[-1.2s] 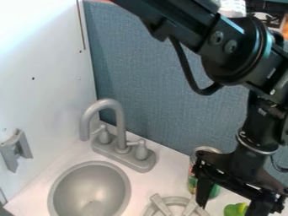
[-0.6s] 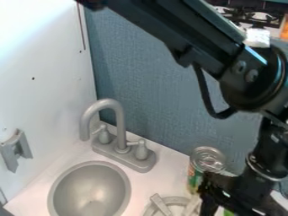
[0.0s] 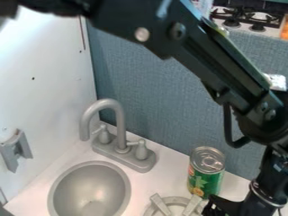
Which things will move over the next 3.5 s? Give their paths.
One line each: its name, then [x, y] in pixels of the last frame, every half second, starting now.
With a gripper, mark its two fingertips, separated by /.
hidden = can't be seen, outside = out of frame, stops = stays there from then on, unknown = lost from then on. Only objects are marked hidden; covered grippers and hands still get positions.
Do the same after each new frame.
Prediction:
black robot gripper: [211, 214]/[263, 214] [220, 214]/[255, 214] [222, 214]/[240, 214] [205, 213]/[223, 214] [187, 207]/[205, 211] [173, 202]/[191, 208] [167, 199]/[191, 206] [160, 196]/[192, 204]

